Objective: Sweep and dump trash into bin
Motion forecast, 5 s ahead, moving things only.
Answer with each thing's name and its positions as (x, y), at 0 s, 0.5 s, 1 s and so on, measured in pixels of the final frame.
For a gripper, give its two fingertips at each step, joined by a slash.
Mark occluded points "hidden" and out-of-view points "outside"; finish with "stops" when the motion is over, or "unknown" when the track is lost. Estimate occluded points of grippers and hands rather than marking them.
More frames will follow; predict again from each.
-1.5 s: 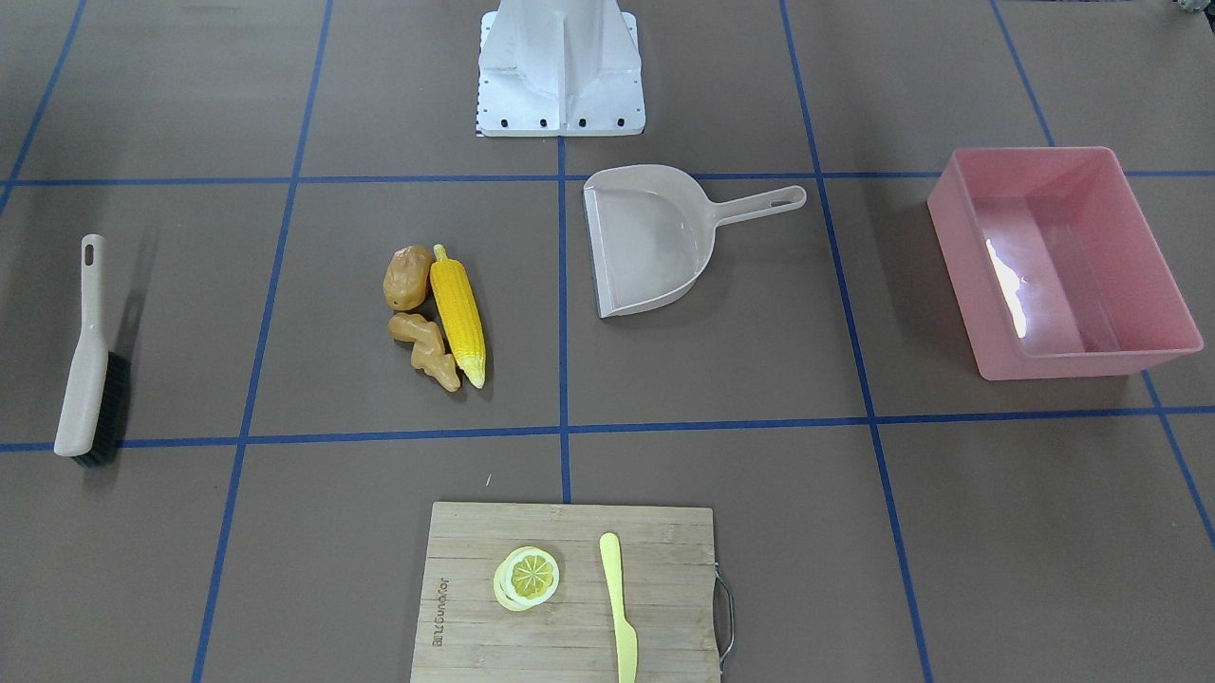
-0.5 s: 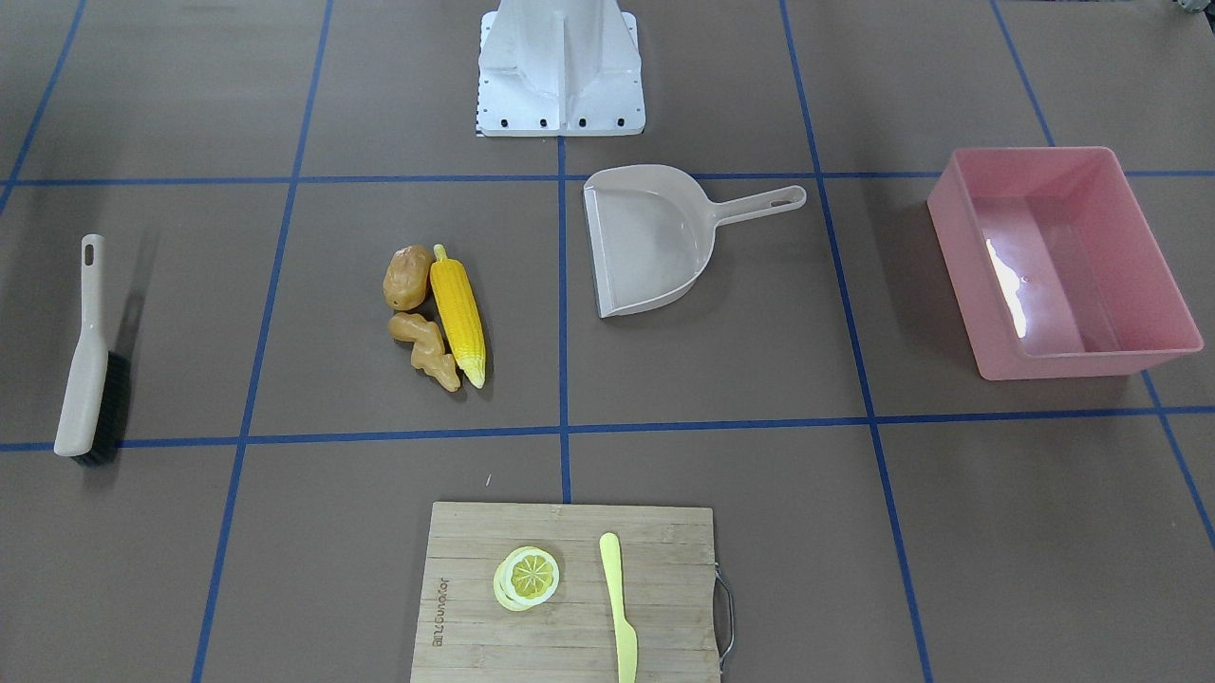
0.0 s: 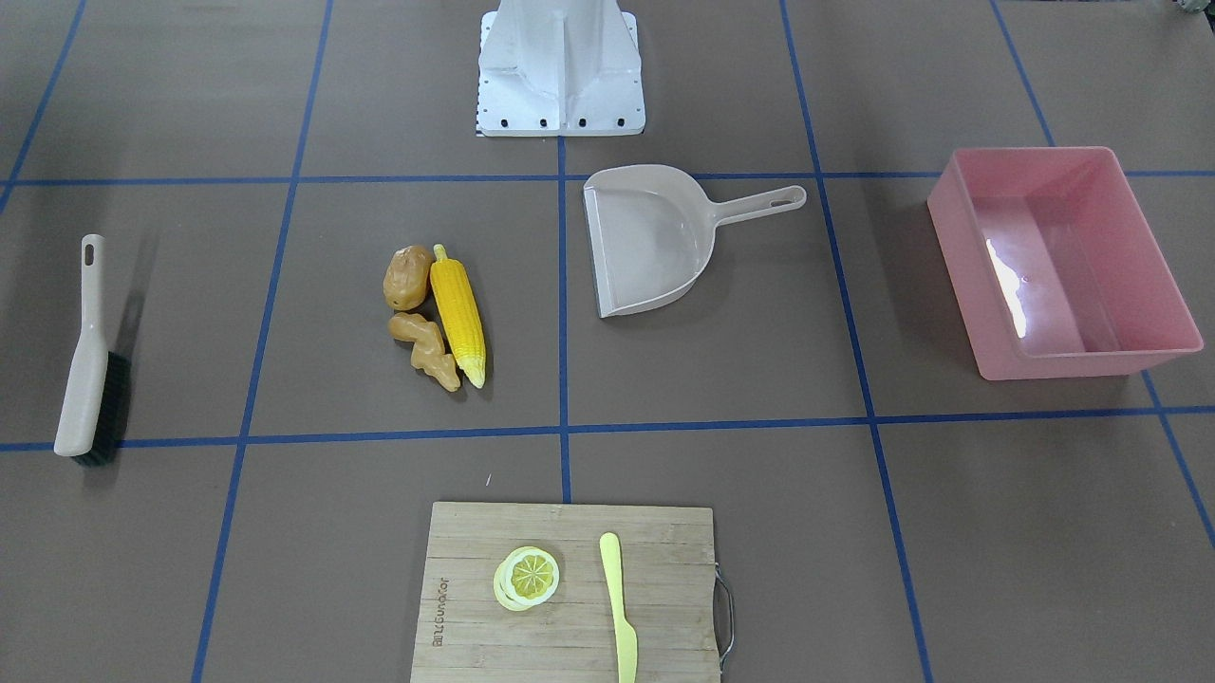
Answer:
white hand brush with black bristles: (89, 360) (89, 360) (89, 360) (89, 360) (89, 360) (89, 360) (82, 360) (68, 360) (55, 360) hidden hidden
robot's left gripper: outside outside outside outside outside outside outside outside outside (1165, 295)/(1066, 256) (949, 287)/(886, 238)
robot's right gripper: outside outside outside (15, 256)/outside (91, 258)/(16, 261) (120, 278)/(47, 282) (135, 292)/(66, 295) (124, 298)/(99, 298) (99, 295)/(78, 295) (63, 293)/(41, 293) (28, 270)/(6, 269)

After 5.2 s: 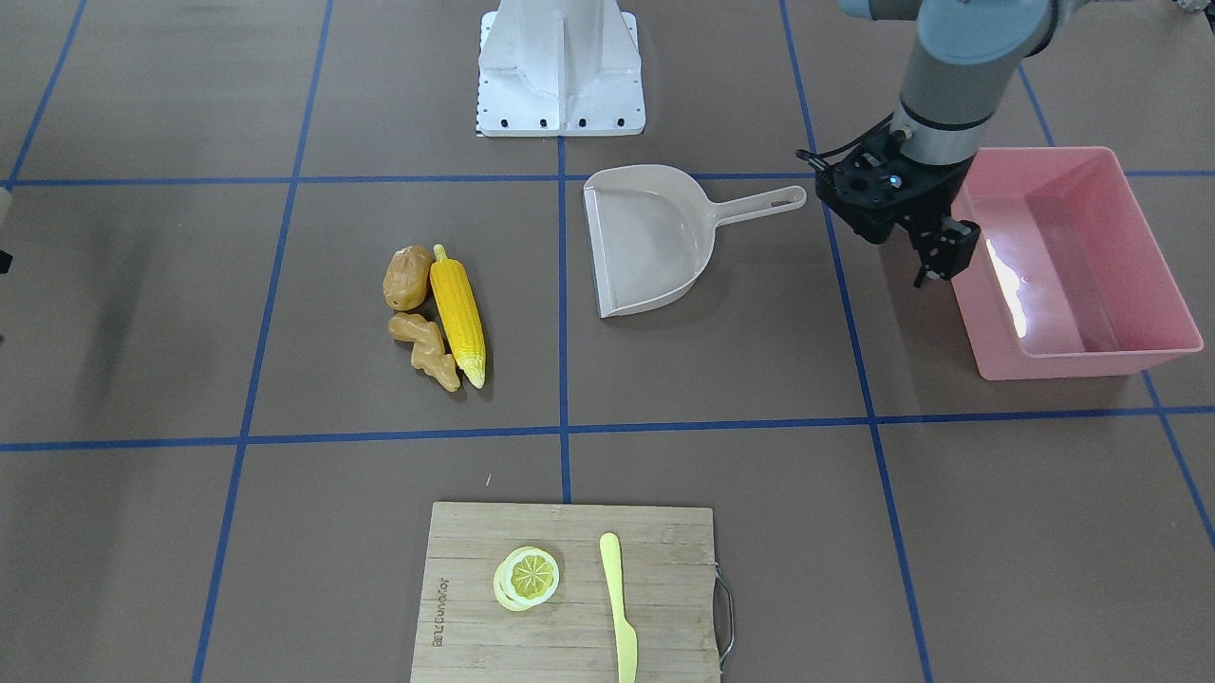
white hand brush with black bristles: hidden hidden hidden (41, 241) (132, 234) (192, 238) (253, 242) (296, 247) (318, 254) (339, 260) (363, 271)
white dustpan: (664, 235) (664, 235) (664, 235) (664, 235) (665, 236) (669, 239) (674, 243) (661, 250) (627, 264) (593, 277) (580, 288)
robot's left gripper: (893, 280)/(841, 230) (783, 260)/(756, 207) (771, 245)/(752, 191) (759, 241)/(744, 188) (760, 255)/(745, 203) (760, 257)/(746, 210) (757, 242)/(752, 222) (755, 235)/(749, 215) (710, 252)/(704, 232) (679, 267)/(673, 247) (670, 275)/(664, 254)
robot's right gripper: (9, 260)/outside (7, 227)/outside (47, 185)/(30, 189) (85, 169)/(71, 176) (160, 160)/(146, 169) (212, 157)/(199, 166) (272, 173)/(258, 180) (324, 184)/(309, 189) (349, 190)/(335, 197) (347, 194)/(334, 202) (357, 210)/(345, 218)

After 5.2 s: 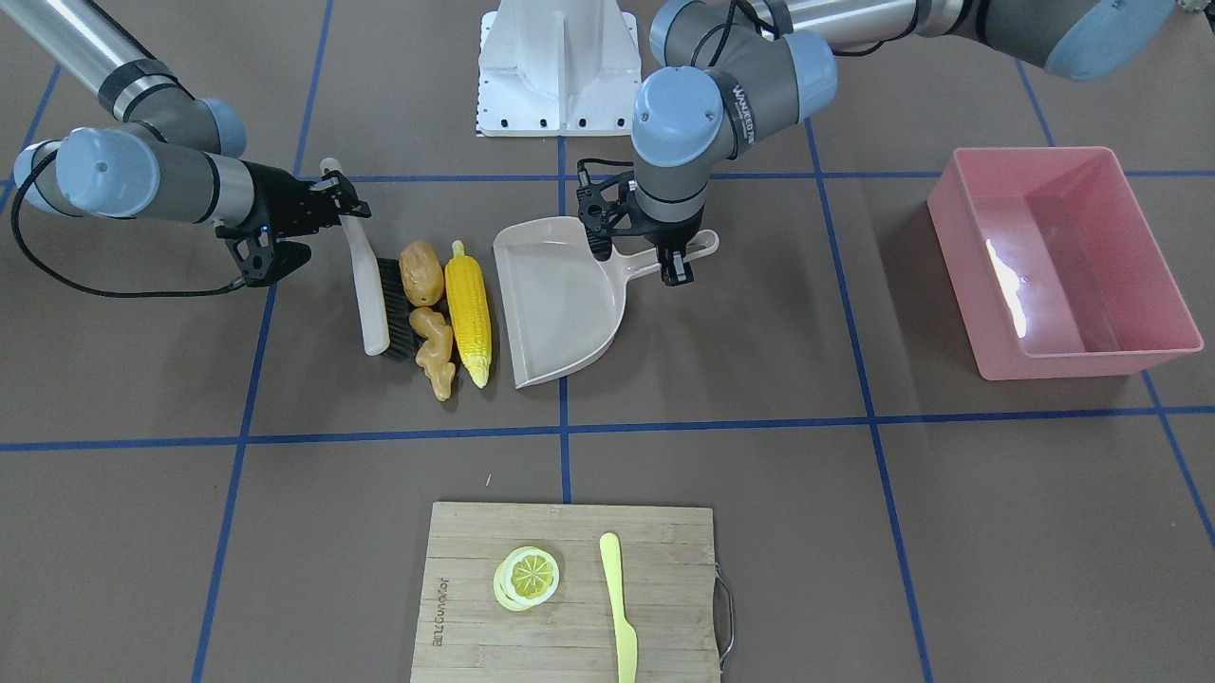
white hand brush with black bristles: (372, 275) (432, 284) (487, 292) (496, 290) (505, 288) (489, 290) (426, 300) (283, 341) (115, 391) (82, 398) (54, 370)
white dustpan: (575, 292) (571, 294) (567, 296) (565, 298) (562, 300) (556, 302) (543, 305) (528, 303) (519, 302) (606, 331) (748, 316)
yellow corn cob: (469, 315) (512, 311) (552, 307) (548, 305) (544, 303) (533, 304) (511, 309) (498, 311) (496, 313) (594, 347) (742, 333)
brown potato: (421, 273) (472, 263) (519, 254) (521, 251) (524, 248) (520, 247) (504, 247) (493, 243) (489, 239) (567, 265) (698, 255)
tan ginger root: (435, 351) (478, 348) (520, 345) (534, 345) (549, 345) (550, 347) (529, 353) (518, 354) (520, 355) (628, 384) (782, 361)
robot's left gripper: (664, 279)/(658, 258) (655, 284)/(649, 263) (655, 284)/(649, 263) (654, 285)/(649, 264) (650, 287)/(645, 266) (639, 294)/(635, 273) (631, 299)/(626, 278) (614, 297)/(608, 277) (613, 288)/(605, 267) (729, 300)/(714, 278) (874, 270)/(853, 250)
robot's right gripper: (373, 212)/(361, 220) (432, 229)/(419, 236) (505, 233)/(492, 240) (552, 224)/(537, 230) (541, 218)/(526, 224) (493, 222)/(477, 228) (464, 220)/(448, 225) (342, 259)/(327, 263) (188, 310)/(174, 313) (138, 323)/(122, 326) (105, 277)/(84, 280)

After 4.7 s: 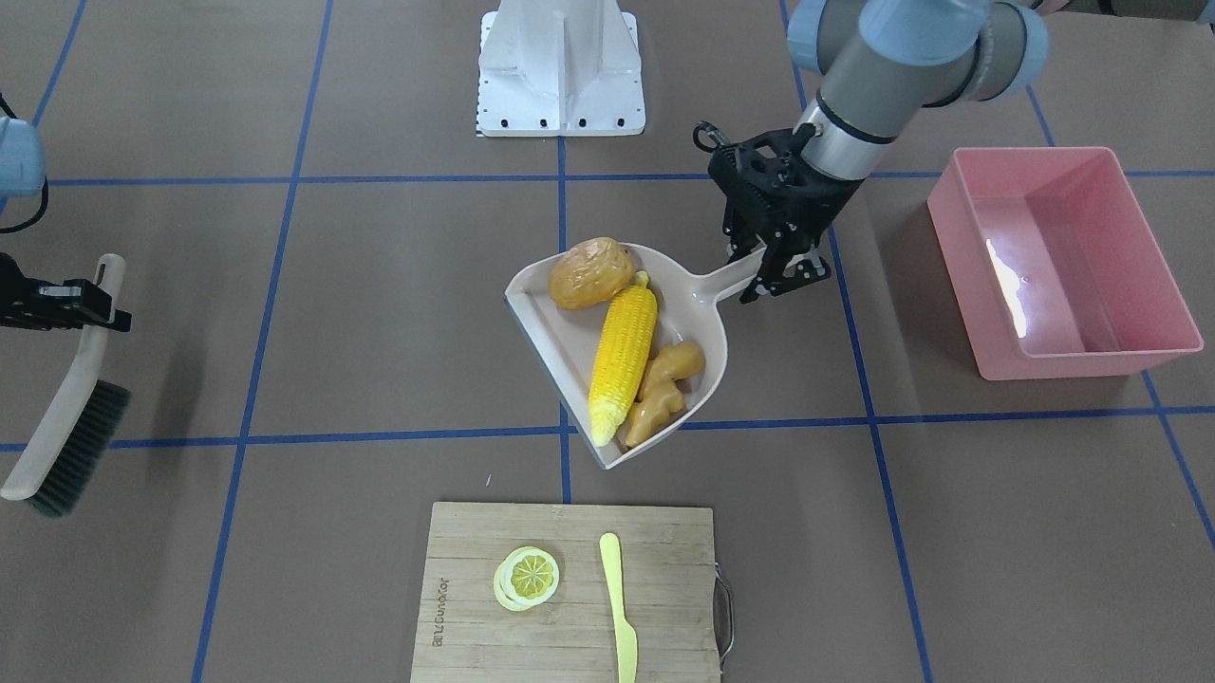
white hand brush with black bristles: (72, 400) (47, 357) (21, 314) (7, 279) (2, 256) stops
white dustpan: (632, 340) (797, 306) (962, 273) (1071, 239) (1118, 204) (1102, 175) (1087, 145) (1072, 121) (1060, 100) (1056, 83) (1068, 81)
yellow corn cob: (623, 357) (793, 323) (963, 289) (1083, 257) (1142, 227) (1123, 199) (1104, 171) (1094, 158) (1083, 174) (1053, 206) (1043, 219)
brown potato: (590, 273) (744, 248) (897, 222) (1005, 199) (1060, 178) (1054, 167) (1048, 156) (1043, 150) (1028, 186) (1011, 270) (1054, 286)
tan ginger root: (661, 393) (834, 348) (1008, 303) (1121, 259) (1168, 217) (1146, 190) (1125, 162) (1107, 138) (1097, 141) (1085, 179) (1059, 195)
robot's left gripper: (774, 301)/(756, 279) (919, 246)/(897, 226) (1050, 191)/(1024, 175) (1123, 148)/(1097, 135) (1156, 97)/(1133, 87) (1142, 65)/(1122, 56) (1108, 53)/(1089, 44) (1092, 31)/(1074, 25) outside outside outside
robot's right gripper: (129, 319)/(112, 321) (85, 260)/(64, 263) (51, 230)/(30, 233) (21, 195)/(2, 197) (10, 175)/outside (13, 184)/outside (15, 194)/outside (16, 198)/outside (24, 207)/outside outside outside

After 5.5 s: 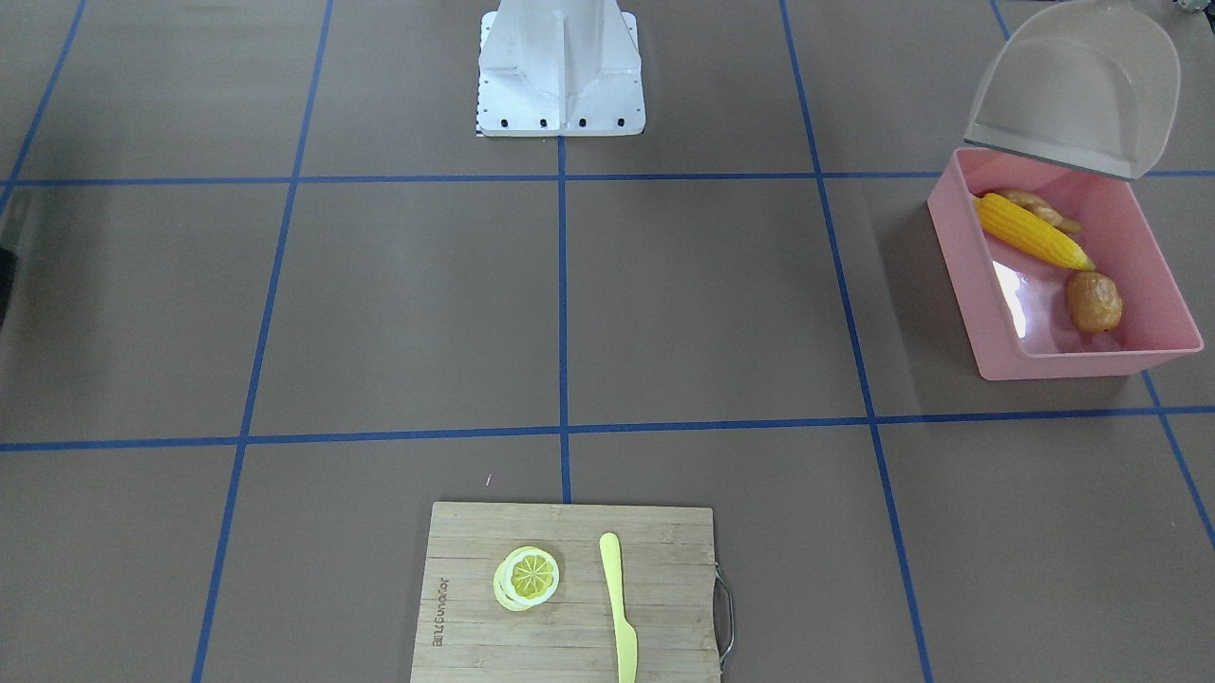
white dustpan: (1078, 80) (1024, 124) (970, 168) (908, 211) (825, 249) (742, 287) (719, 302) (711, 312) stops
robot's left gripper: outside (1155, 25)/(1127, 16) (1103, 103)/(1074, 88) (955, 159)/(936, 141) (868, 231)/(856, 212) (822, 277)/(813, 258) (803, 295)/(795, 276) (800, 304)/(788, 277) (808, 308)/(784, 253) (851, 306)/(817, 248) (993, 304)/(924, 254)

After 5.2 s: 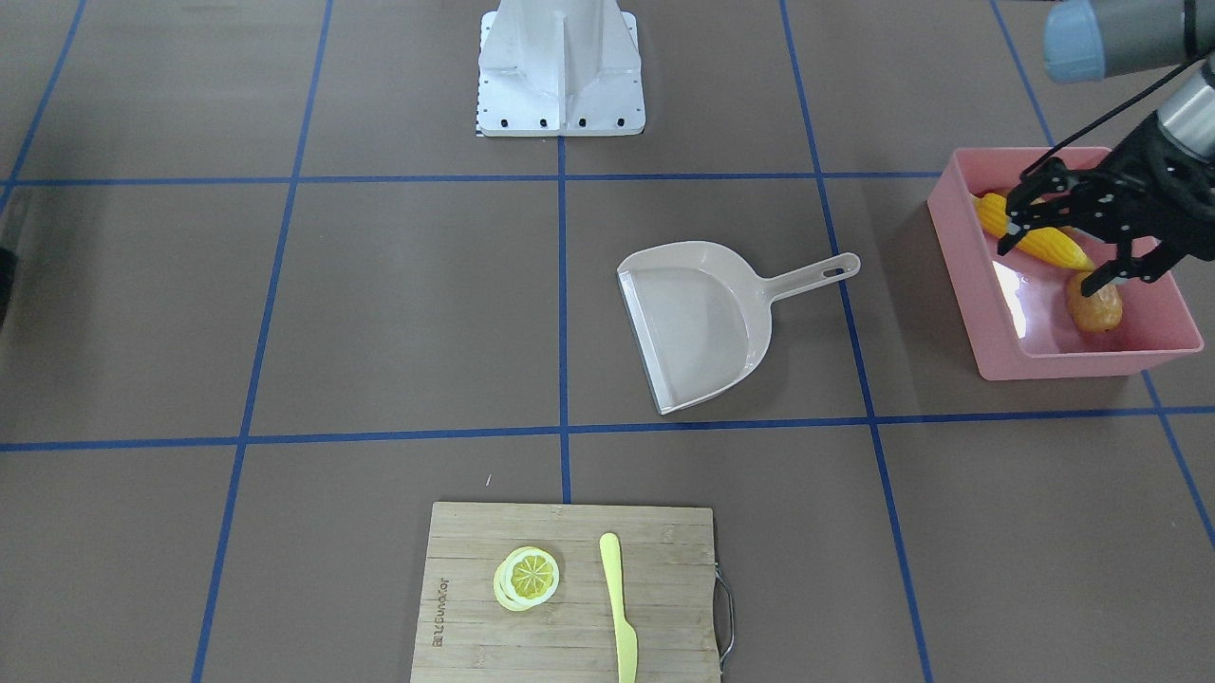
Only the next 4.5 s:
robot's left gripper: (1074, 294)/(997, 254) outside/(1172, 226) outside outside outside outside stops

